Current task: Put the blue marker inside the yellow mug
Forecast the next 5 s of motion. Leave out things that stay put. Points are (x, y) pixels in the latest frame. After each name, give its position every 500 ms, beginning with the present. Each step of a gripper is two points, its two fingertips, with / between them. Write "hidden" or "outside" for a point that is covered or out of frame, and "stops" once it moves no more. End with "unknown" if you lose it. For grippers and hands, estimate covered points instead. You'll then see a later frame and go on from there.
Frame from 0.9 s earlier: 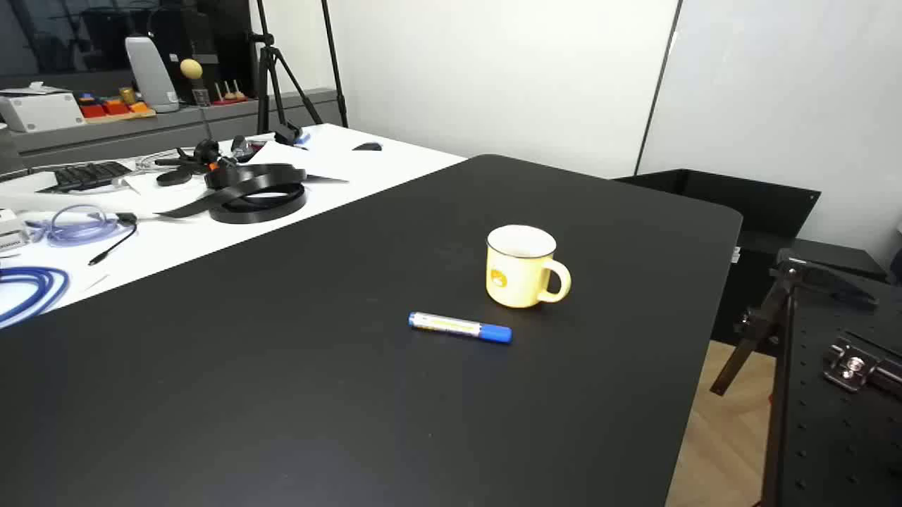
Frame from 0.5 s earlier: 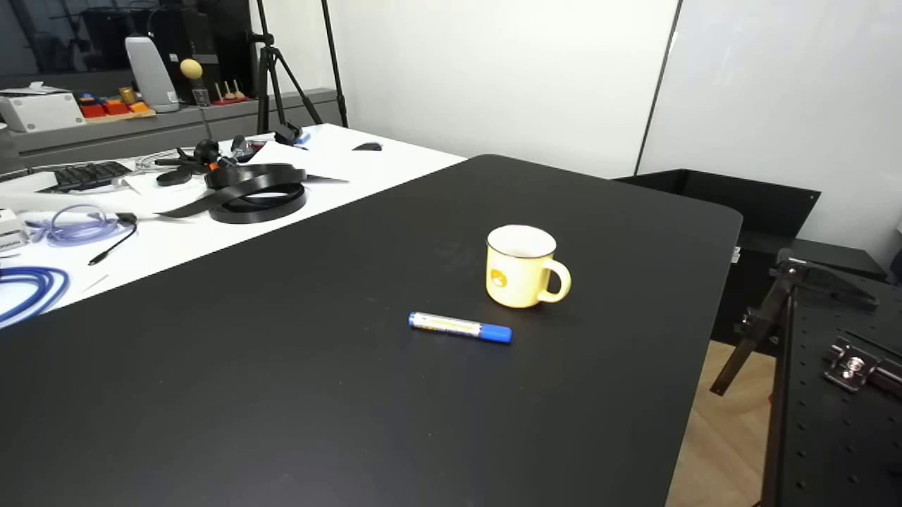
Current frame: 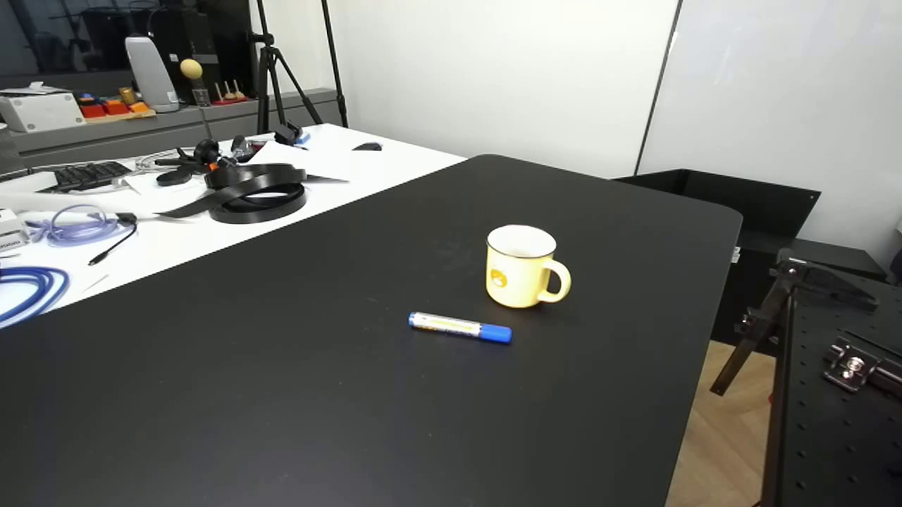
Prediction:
black robot gripper: outside outside outside (447, 122)/(475, 93) (447, 197)/(475, 156) (448, 231)/(477, 185) (437, 265)/(470, 218) (449, 320)/(474, 267) (462, 341)/(481, 290) (473, 344)/(486, 308) (478, 335)/(484, 321)

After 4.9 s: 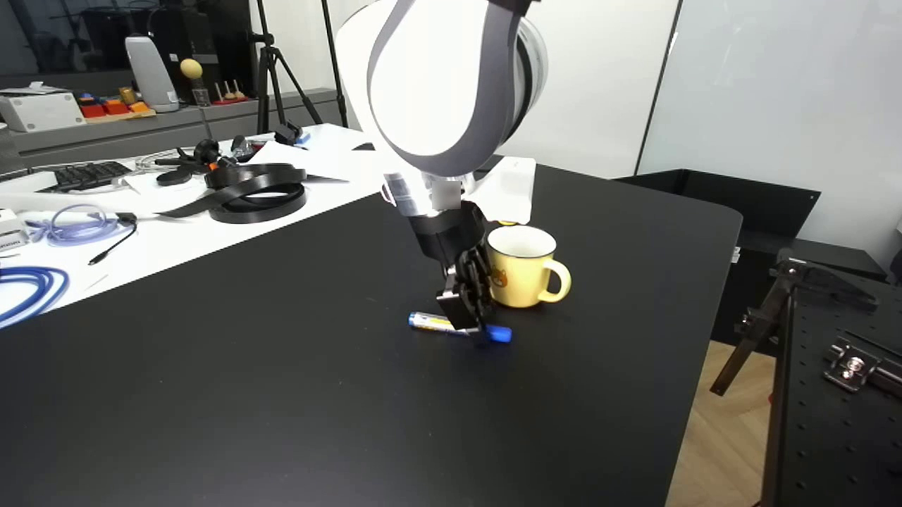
blue marker: (461, 328) (456, 294) (460, 252) (520, 175) (581, 175) (583, 199) (585, 223) (555, 218) (550, 221) (548, 230) (551, 234)
black robot gripper: (479, 345)/(485, 331) (475, 307)/(481, 295) (478, 262)/(485, 251) (538, 183)/(545, 172) (599, 181)/(606, 170) (597, 206)/(605, 195) (595, 232)/(605, 221) (562, 226)/(575, 216) (557, 228)/(570, 219) (551, 236)/(567, 229) (551, 239)/(568, 232)

